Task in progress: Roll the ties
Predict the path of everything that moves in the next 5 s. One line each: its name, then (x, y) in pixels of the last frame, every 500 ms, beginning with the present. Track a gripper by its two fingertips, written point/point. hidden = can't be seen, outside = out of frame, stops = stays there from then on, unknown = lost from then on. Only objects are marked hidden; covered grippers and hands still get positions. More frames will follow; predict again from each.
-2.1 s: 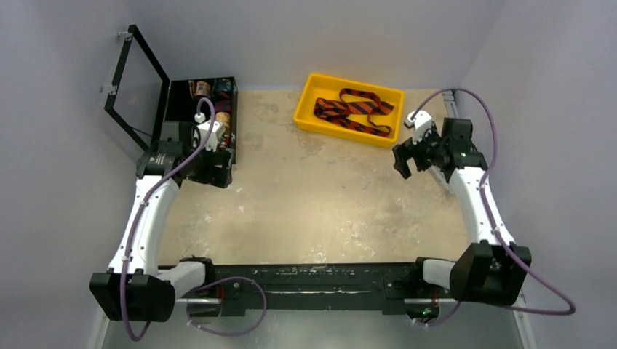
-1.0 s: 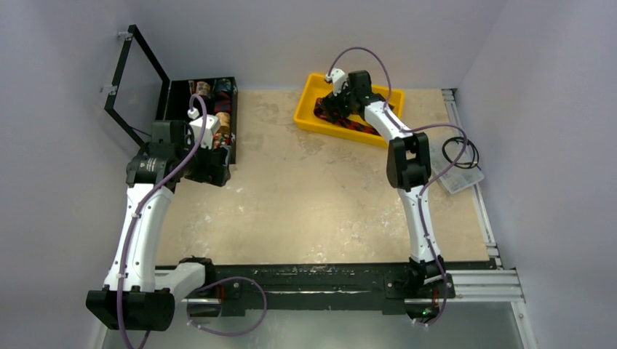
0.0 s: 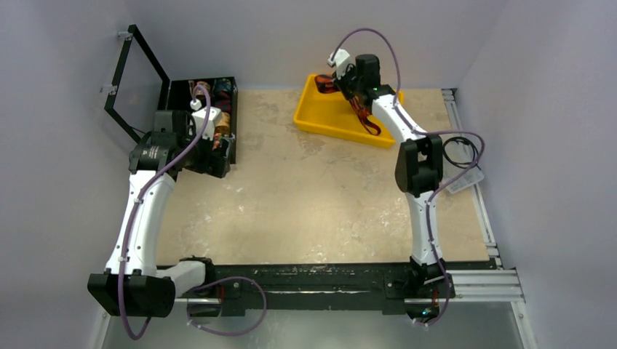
orange and navy striped tie: (353, 100) (337, 85) (333, 142) (309, 112) (347, 190) (347, 190) (347, 190) (347, 190) (338, 197) (332, 201) (332, 201)
robot's left gripper: (201, 161)/(229, 168) (206, 146)/(234, 154) (213, 146)/(239, 155) (219, 144)/(243, 155) (242, 155)/(260, 174) (289, 161)/(301, 172) (302, 165)/(316, 170) (313, 176)/(316, 176) (276, 176)/(276, 176) (261, 196)/(261, 196) (260, 194)/(260, 194)
robot's right gripper: (338, 86)/(338, 86) (339, 60)/(339, 60) (333, 107)/(333, 107) (311, 93)/(311, 93) (395, 148)/(420, 149) (383, 161)/(400, 153) (362, 158)/(374, 146) (369, 169)/(373, 165) (386, 195)/(400, 183) (358, 174)/(371, 156) (353, 179)/(358, 161)

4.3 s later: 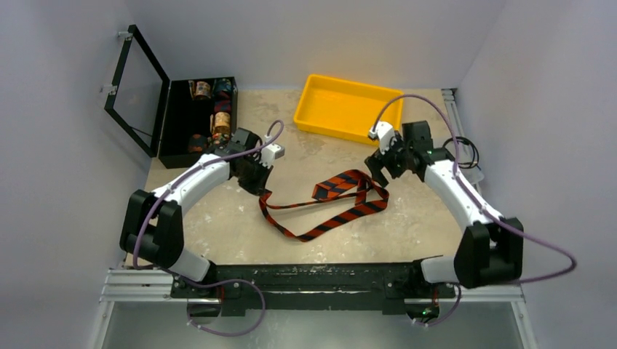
orange and navy striped tie: (333, 201) (332, 201) (331, 201) (330, 192) (330, 166) (336, 137) (364, 95) (325, 114) (351, 199) stops
robot's left gripper: (264, 195)/(264, 195) (260, 195)/(260, 195) (260, 192)/(260, 192) (261, 192)/(261, 192) (256, 198)/(256, 198) (253, 183)/(263, 194) (260, 130)/(277, 149) (241, 125)/(262, 135) (244, 168)/(259, 184) (263, 202)/(268, 219) (271, 213)/(272, 230)
robot's right gripper: (372, 178)/(389, 162) (349, 176)/(357, 158) (356, 184)/(361, 165) (360, 185)/(365, 167) (365, 181)/(365, 181) (364, 67)/(364, 67) (343, 40)/(343, 40) (380, 45)/(393, 53) (411, 143)/(441, 146) (392, 183)/(406, 172) (376, 187)/(387, 175)

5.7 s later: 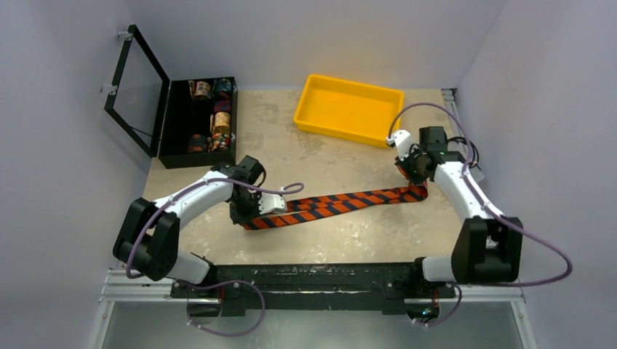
robot's left gripper: (245, 226)/(245, 226) (235, 212)/(235, 212) (233, 196)/(240, 208) (237, 170)/(248, 191) (237, 163)/(252, 183) (255, 202)/(257, 228) (262, 199)/(260, 214) (259, 209)/(257, 217) (259, 197)/(259, 197) (256, 187)/(258, 201) (273, 184)/(273, 209)
robot's right gripper: (407, 178)/(407, 178) (438, 214)/(439, 213) (445, 200)/(457, 195) (453, 193)/(459, 192) (435, 153)/(445, 151) (432, 197)/(440, 192) (431, 222)/(439, 217) (435, 219)/(441, 215) (443, 206)/(448, 202) (440, 202)/(448, 194) (431, 189)/(440, 180)

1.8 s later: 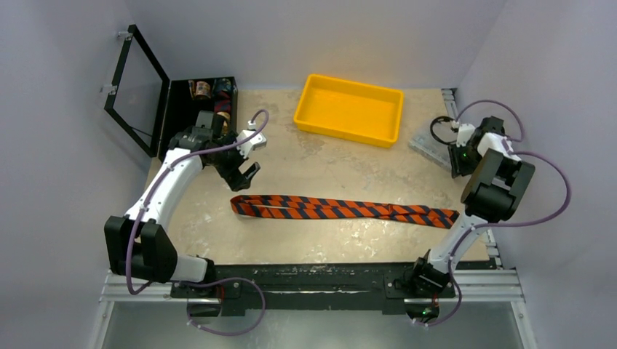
orange and navy striped tie: (340, 209) (342, 209) (343, 209) (344, 208) (345, 208) (346, 208) (347, 207) (349, 207) stops
robot's left gripper: (236, 166)/(250, 187) (245, 175)/(255, 198) (263, 194)/(261, 218) (260, 206)/(257, 219) (262, 203)/(262, 203) (253, 195)/(254, 200) (267, 179)/(268, 205) stops
robot's right gripper: (451, 175)/(458, 174) (436, 165)/(447, 160) (429, 222)/(437, 217) (433, 221)/(439, 217) (440, 212)/(445, 209) (443, 203)/(450, 197) (439, 191)/(448, 181) (417, 192)/(424, 188) (413, 196)/(418, 195) (416, 198)/(416, 198) (431, 197)/(431, 197)

